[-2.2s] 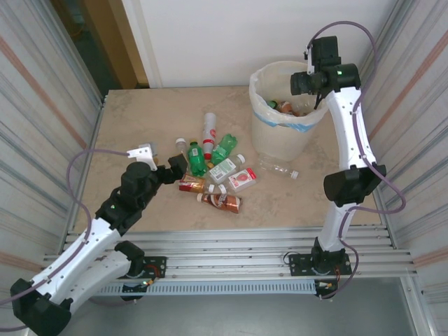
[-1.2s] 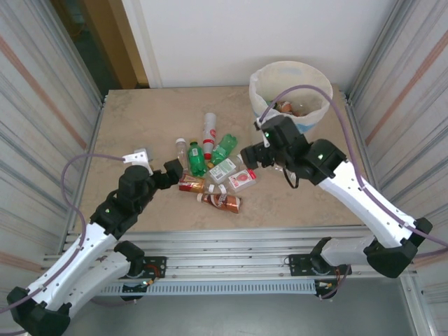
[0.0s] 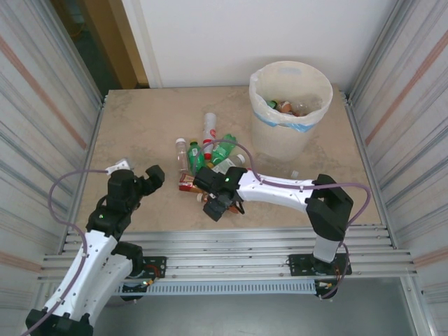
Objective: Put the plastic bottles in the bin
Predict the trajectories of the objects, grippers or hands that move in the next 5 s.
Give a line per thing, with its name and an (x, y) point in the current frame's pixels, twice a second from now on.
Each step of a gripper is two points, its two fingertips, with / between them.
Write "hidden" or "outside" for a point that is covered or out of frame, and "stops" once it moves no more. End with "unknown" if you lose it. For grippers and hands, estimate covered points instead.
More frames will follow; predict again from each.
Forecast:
brown coffee bottle: (221, 202) (218, 204) (217, 206) (218, 201) (219, 187) (242, 151) (280, 98) (298, 65) (280, 73) (277, 85) (281, 105)
robot's left gripper: (137, 181)/(158, 169) (137, 182)/(157, 171) (137, 182)/(157, 171) (137, 182)/(157, 171) (137, 182)/(157, 171) (146, 180)/(166, 171) (174, 192)/(197, 193) (176, 194)/(200, 196) (179, 192)/(202, 194) (178, 179)/(202, 184) (177, 168)/(201, 175)
robot's right gripper: (215, 211)/(229, 194) (217, 212)/(229, 198) (217, 214)/(228, 201) (218, 214)/(226, 203) (217, 200)/(226, 189) (230, 157)/(243, 148) (276, 100)/(292, 99) (288, 68)/(303, 69) (270, 81)/(282, 83) (265, 87)/(281, 90) (265, 85)/(285, 89)

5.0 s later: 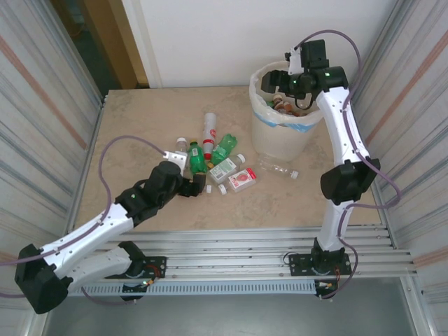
amber bottle with red and gold label: (193, 187) (193, 187) (193, 187) (193, 188) (193, 190) (193, 194) (200, 181) (207, 167) (214, 154) (215, 152) (217, 149)
robot's left gripper: (177, 168)/(201, 175) (186, 172)/(206, 186) (185, 175)/(200, 194) (184, 176)/(197, 195) (184, 181)/(196, 198) (185, 191)/(195, 205) (189, 194)/(197, 205) (198, 179)/(206, 190) (209, 154)/(219, 165) (217, 149)/(227, 160) (221, 149)/(228, 161)
robot's right gripper: (265, 85)/(285, 89) (284, 91)/(310, 95) (302, 112)/(331, 117) (313, 116)/(343, 124) (313, 117)/(343, 124) (308, 117)/(339, 123) (305, 117)/(335, 122) (291, 119)/(321, 121) (260, 123)/(287, 120) (228, 128)/(243, 122) (216, 146)/(224, 136)

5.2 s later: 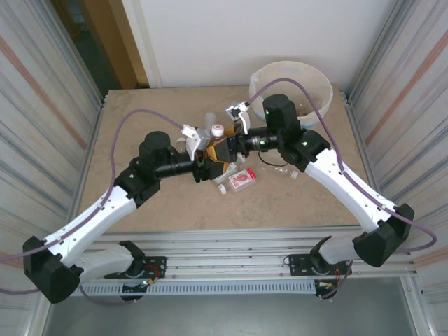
amber bottle with red and gold label: (218, 148) (215, 145) (218, 139) (268, 93) (298, 75) (298, 95) (298, 106) hidden (297, 110) stops
robot's left gripper: (222, 150)/(229, 161) (219, 145)/(227, 156) (213, 138)/(228, 158) (191, 137)/(211, 157) (179, 135)/(203, 149) (172, 137)/(198, 147) (172, 137)/(198, 147) (164, 138)/(191, 143) (154, 145)/(180, 142) (152, 150)/(176, 144) (149, 151)/(174, 145)
robot's right gripper: (209, 149)/(217, 139) (203, 145)/(211, 136) (205, 137)/(215, 130) (260, 78)/(274, 75) (292, 70)/(307, 72) (292, 89)/(306, 89) (291, 89)/(313, 89) (285, 90)/(314, 88) (266, 147)/(294, 140) (257, 174)/(282, 166) (264, 165)/(287, 161)

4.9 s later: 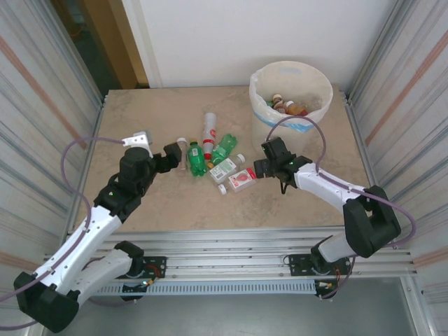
clear unlabelled bottle: (277, 167) (277, 167) (277, 167) (277, 167) (276, 166) (275, 165) (271, 165) (266, 165) (263, 164) stops
robot's right gripper: (262, 166)/(285, 161) (262, 166)/(285, 163) (261, 167)/(284, 165) (265, 174)/(288, 174) (288, 163)/(304, 172) (285, 162)/(297, 170) (277, 168)/(287, 175) (274, 170)/(288, 177) (266, 170)/(280, 177) (259, 168)/(272, 174) (259, 165)/(272, 171)

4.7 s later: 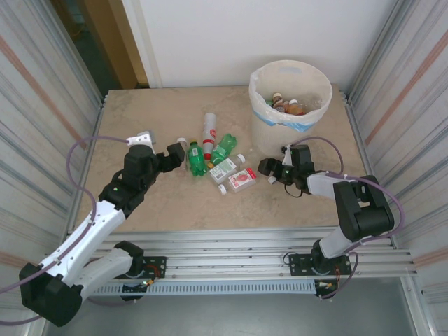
clear unlabelled bottle: (262, 164) (261, 162) (263, 167) (279, 177) (278, 178) (277, 177) (288, 169) (300, 119) (299, 80) (284, 78) (270, 92)
robot's right gripper: (259, 166)/(273, 172) (258, 164)/(269, 169) (260, 171)/(271, 175) (273, 180)/(285, 184) (271, 181)/(286, 184) (269, 179)/(282, 182) (279, 172)/(294, 174) (291, 125)/(309, 127) (295, 78)/(311, 81) (273, 86)/(287, 87) (262, 97)/(279, 97)

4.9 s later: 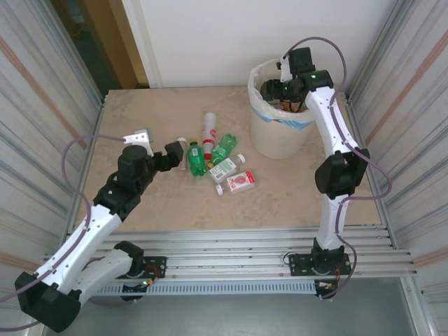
clear unlabelled bottle: (270, 91) (267, 94) (264, 96) stops
clear square bottle with red and white label: (237, 183) (237, 183) (237, 183) (237, 183) (237, 183) (237, 183) (237, 183) (237, 183) (241, 184) (250, 185) (251, 186)
robot's right gripper: (265, 94)/(282, 95) (258, 103)/(272, 102) (266, 93)/(286, 92) (274, 95)/(303, 93) (258, 164)/(286, 167) (234, 184)/(258, 192) (227, 181)/(249, 191) (225, 181)/(246, 192) (231, 186)/(253, 195) (242, 186)/(264, 194) (242, 182)/(260, 187)

